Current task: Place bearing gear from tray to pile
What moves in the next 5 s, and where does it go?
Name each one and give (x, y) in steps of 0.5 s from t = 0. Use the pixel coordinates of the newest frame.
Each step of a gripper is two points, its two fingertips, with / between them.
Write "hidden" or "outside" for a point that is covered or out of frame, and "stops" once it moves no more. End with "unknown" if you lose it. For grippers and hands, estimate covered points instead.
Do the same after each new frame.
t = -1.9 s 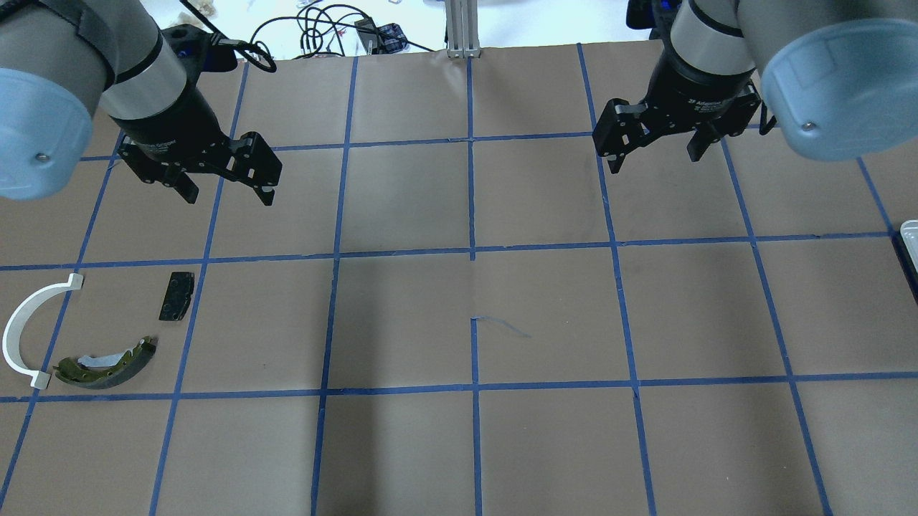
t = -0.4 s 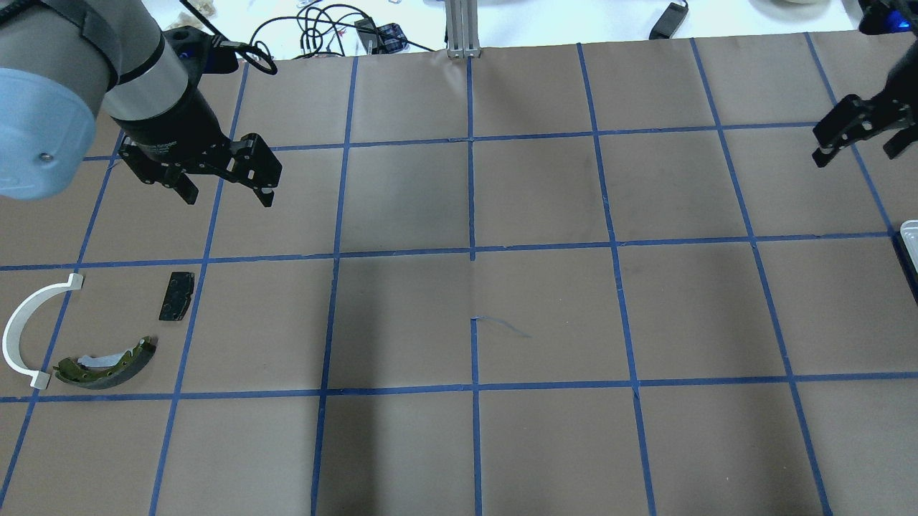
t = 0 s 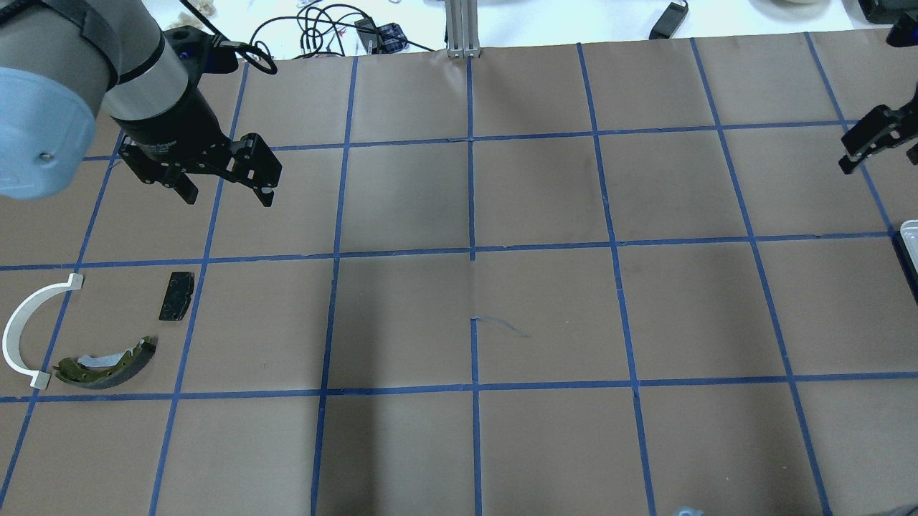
small black bearing gear: hidden hidden hidden hidden hidden hidden hidden (862, 226) (704, 215) hidden hidden
robot's right gripper: (909, 190)/outside outside outside outside outside outside outside (871, 222)/(887, 219) (665, 215)/(680, 214) (504, 253)/(517, 254) (443, 287)/(457, 286)

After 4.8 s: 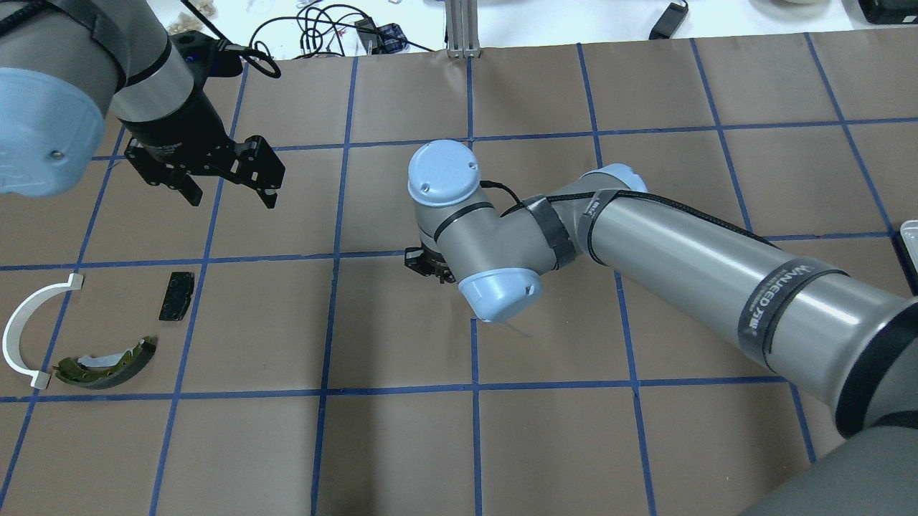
small black bearing gear: hidden (438, 287) (438, 287) (438, 287) (438, 287) (438, 287) (438, 287) (438, 287) (409, 264) (332, 224) (195, 218)
robot's left gripper: (204, 201)/(272, 203) (204, 201)/(272, 203) (236, 205)/(300, 205) (339, 231)/(395, 233) (401, 265)/(452, 272) (413, 282)/(458, 289) (420, 286)/(452, 291) (426, 285)/(451, 289) (425, 273)/(438, 275) (329, 219)/(342, 221) (186, 206)/(199, 208)
robot's right gripper: (451, 282)/(464, 282) (444, 264)/(485, 260) (583, 190)/(640, 187) (751, 176)/(811, 172) (889, 204)/outside outside outside outside outside outside outside

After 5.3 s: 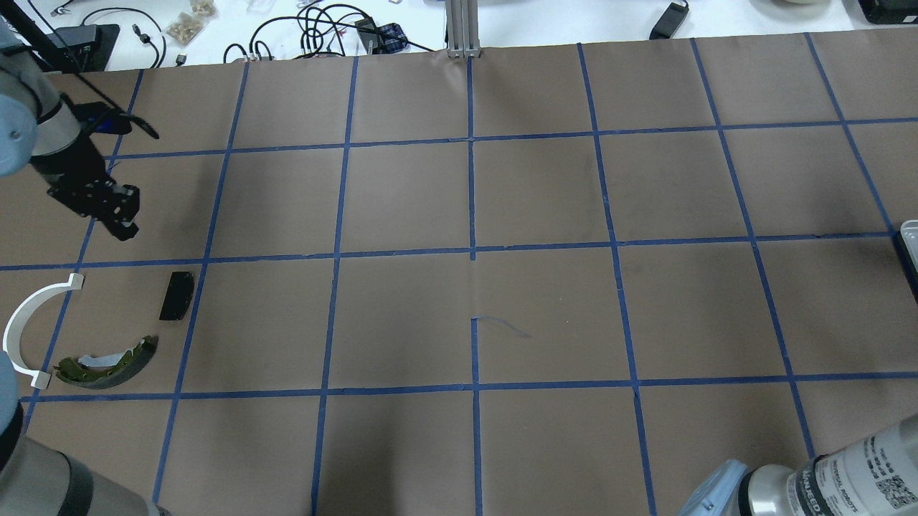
small black bearing gear: (126, 234) (112, 272) (124, 293) (129, 296) (132, 297) (133, 300) (133, 302) (133, 302) (133, 302) (133, 302) hidden
small black bearing gear: hidden hidden (743, 188) (615, 204) hidden hidden (442, 291) stops
robot's left gripper: (122, 233)/(135, 235) (102, 272)/(115, 273) (120, 293)/(131, 293) (124, 296)/(135, 296) (125, 296)/(139, 296) (109, 275)/(153, 278) (151, 229)/(200, 230) (242, 194)/(296, 193) (345, 215)/(401, 217) (384, 260)/(437, 262) (405, 279)/(457, 281)
robot's right gripper: outside (917, 211)/outside (743, 183)/(758, 182) (567, 224)/(581, 223) (464, 282)/(477, 281) (444, 278)/(466, 278) (500, 169)/(556, 171) (556, 114)/(619, 116) (600, 108)/(667, 112) (615, 146)/(689, 151) (621, 158)/(696, 164)

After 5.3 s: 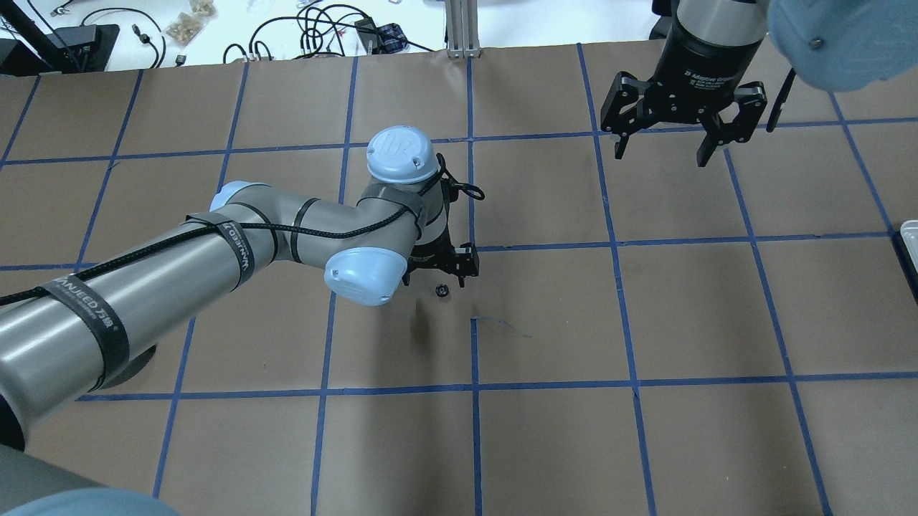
small black bearing gear: (442, 291) (441, 290) (440, 287) (409, 251) (313, 187) (182, 189) (120, 230) (106, 259) (106, 278) (110, 291) (115, 303)
robot's left gripper: (410, 282)/(460, 283) (419, 285)/(457, 286) (429, 286)/(449, 287) (414, 253)/(427, 252) (311, 179)/(325, 178) (175, 183)/(188, 182) (110, 232)/(123, 231) (99, 263)/(111, 264) (104, 281)/(116, 281) (111, 292)/(122, 292) (112, 301)/(123, 301)
robot's right gripper: (622, 155)/(699, 161) (620, 139)/(695, 144) stops

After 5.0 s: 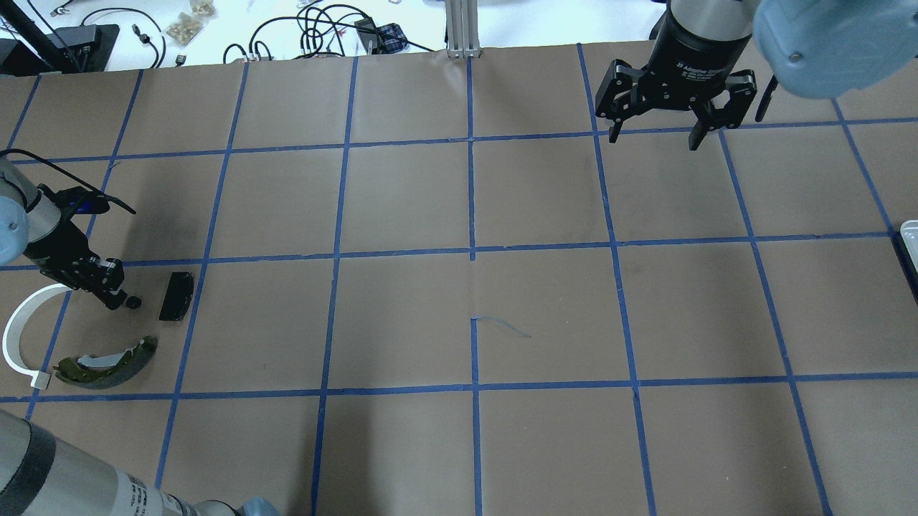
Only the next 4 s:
robot's left gripper: (112, 301)/(123, 301) (111, 306)/(122, 306) (106, 305)/(125, 306) (78, 278)/(123, 280) (62, 207)/(116, 205) (95, 159)/(157, 162) (185, 157)/(255, 162) (231, 186)/(299, 193) (214, 192)/(283, 198)
robot's right gripper: (616, 139)/(690, 144) (616, 140)/(690, 145) (616, 138)/(691, 144) (617, 137)/(691, 143) (617, 139)/(691, 144) (618, 138)/(691, 144) (621, 135)/(697, 141) (625, 129)/(704, 135) (627, 122)/(708, 125)

